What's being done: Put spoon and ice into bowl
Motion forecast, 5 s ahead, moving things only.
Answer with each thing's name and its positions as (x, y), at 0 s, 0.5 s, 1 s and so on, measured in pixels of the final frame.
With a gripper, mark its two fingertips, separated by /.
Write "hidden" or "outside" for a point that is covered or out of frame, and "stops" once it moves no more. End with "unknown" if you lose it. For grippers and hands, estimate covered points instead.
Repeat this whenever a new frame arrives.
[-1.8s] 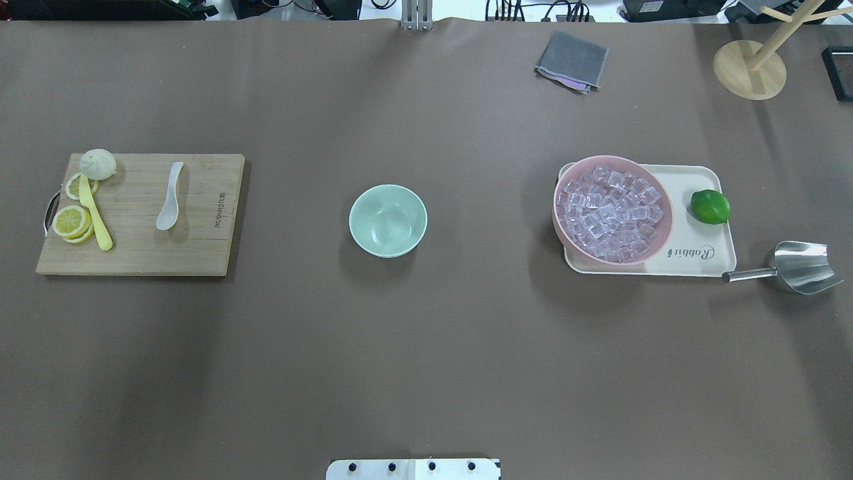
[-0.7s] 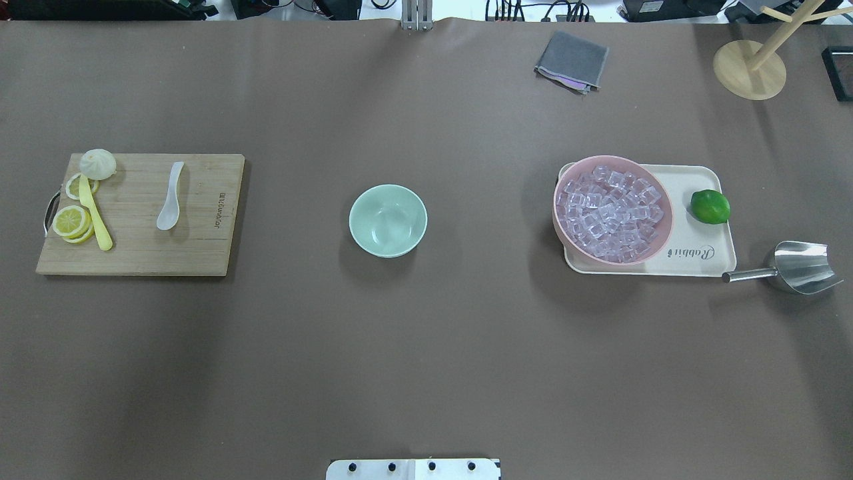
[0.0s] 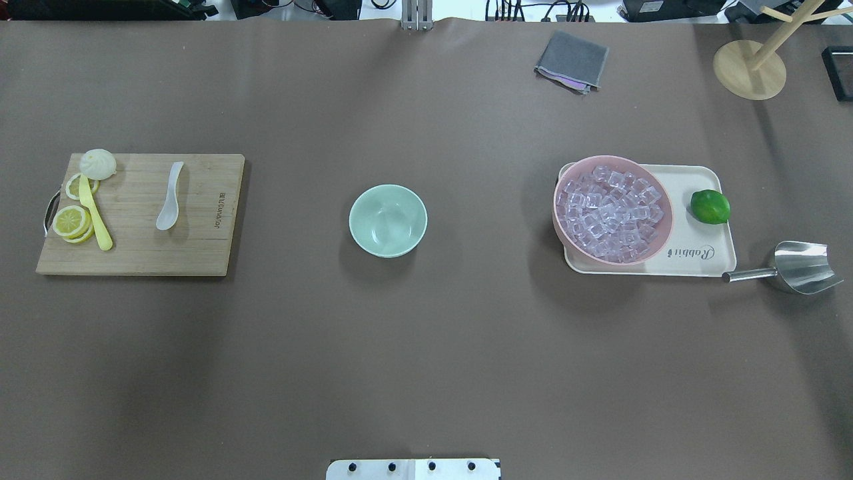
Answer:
white ceramic spoon: (171, 197) (171, 197) (171, 197) (171, 197) (171, 197) (171, 197) (171, 197) (168, 199) (175, 193) (237, 195) (310, 199)
robot's left gripper: outside outside outside (13, 156)/(57, 165) (87, 150)/(131, 156) (141, 155)/(177, 159) (161, 168)/(189, 171) (174, 177)/(192, 179) (186, 175)/(189, 176) (241, 158)/(244, 157) (333, 165)/(336, 164)
robot's right gripper: outside outside (822, 196)/outside (693, 198)/(746, 198) (621, 201)/(677, 203) (593, 203)/(649, 204) (589, 202)/(644, 202) (589, 202)/(644, 202) (589, 202)/(644, 202) (592, 205)/(647, 204) (577, 200)/(629, 198)

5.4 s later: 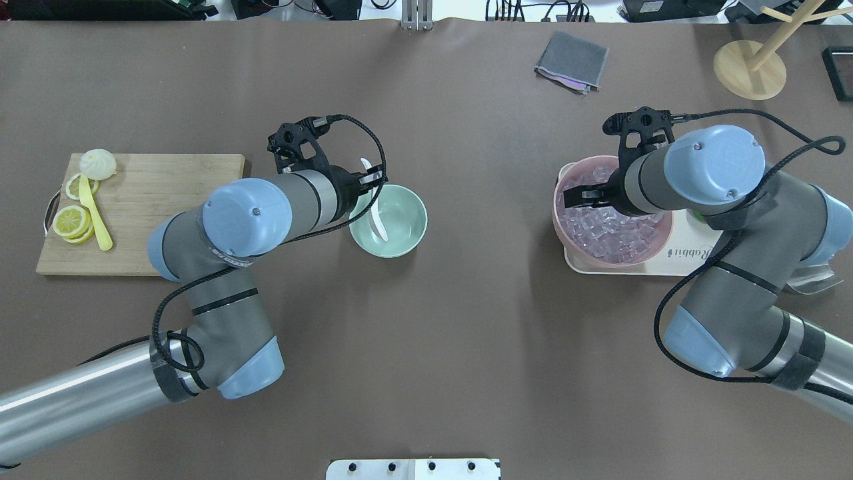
clear ice cube: (581, 207) (581, 207) (581, 207) (581, 207) (579, 205) (567, 196) (555, 186) (532, 179) (487, 188) (435, 197) (401, 201)
robot's left gripper: (373, 180)/(376, 179) (371, 193)/(392, 186) (317, 180)/(362, 172) (300, 177)/(345, 169) (301, 179)/(345, 171) (301, 180)/(346, 171) (285, 166)/(330, 159) (185, 132)/(236, 139) (11, 90)/(63, 117) outside outside
robot's right gripper: (576, 201)/(627, 197) (576, 201)/(627, 197) (583, 201)/(631, 197) (591, 205)/(630, 202) (592, 208)/(621, 206) (596, 206)/(611, 205) (579, 193)/(595, 192) (549, 183)/(565, 184) (512, 190)/(528, 191) (465, 203)/(480, 205) (414, 216)/(429, 219)

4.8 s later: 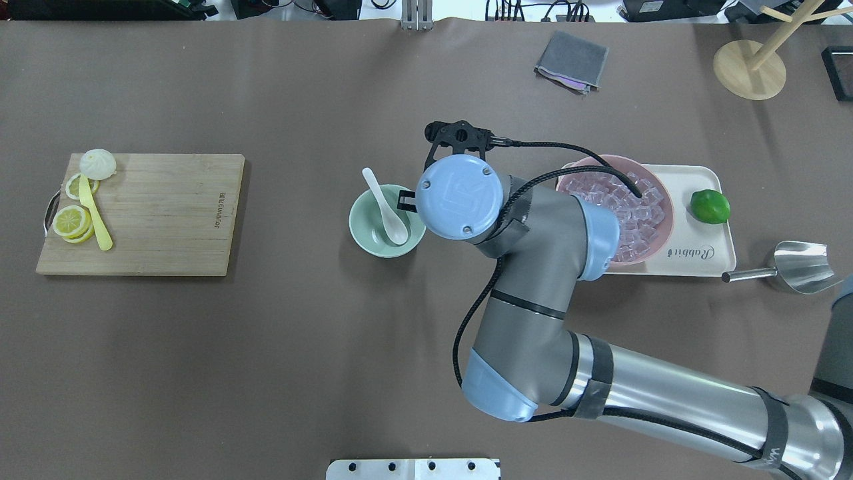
clear ice cube: (401, 201) hidden hidden hidden (378, 223) stops
robot's right gripper: (435, 208)/(451, 210) (394, 227)/(410, 229) (375, 227)/(396, 230) (359, 216)/(409, 224) (407, 172)/(460, 180) (529, 140)/(585, 139) (697, 132)/(754, 119) outside outside stops

